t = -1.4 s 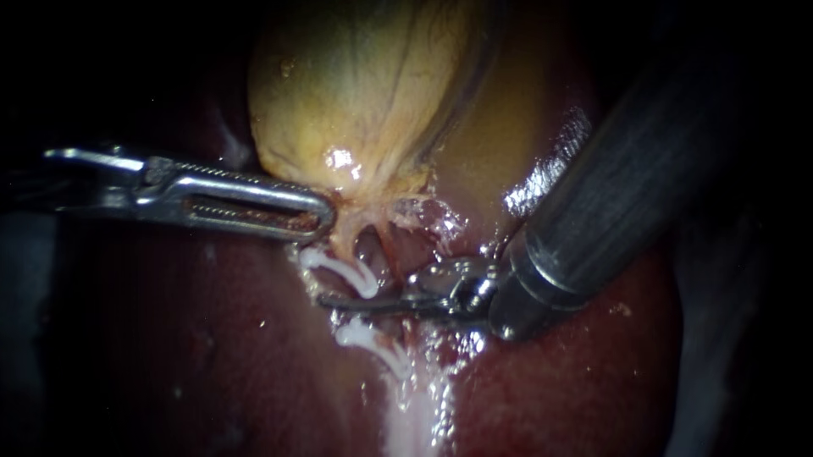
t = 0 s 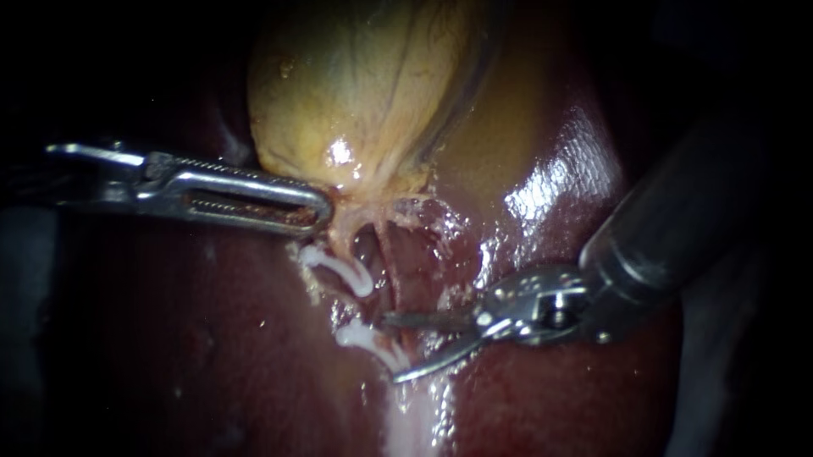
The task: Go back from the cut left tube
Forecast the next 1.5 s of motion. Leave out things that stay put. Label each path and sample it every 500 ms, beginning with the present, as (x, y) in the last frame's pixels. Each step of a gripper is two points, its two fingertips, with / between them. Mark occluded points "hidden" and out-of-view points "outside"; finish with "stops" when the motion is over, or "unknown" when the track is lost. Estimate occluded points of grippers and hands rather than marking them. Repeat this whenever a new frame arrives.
clipped gallbladder duct: (348, 249) (347, 249) (364, 255) (377, 259)
left gripper: (332, 203)/(327, 221) (332, 202)/(325, 221) (357, 207)/(350, 224) (376, 211)/(368, 227)
right gripper: (381, 319)/(393, 380) (466, 258)/(482, 328) (485, 240)/(503, 313) (486, 236)/(504, 310)

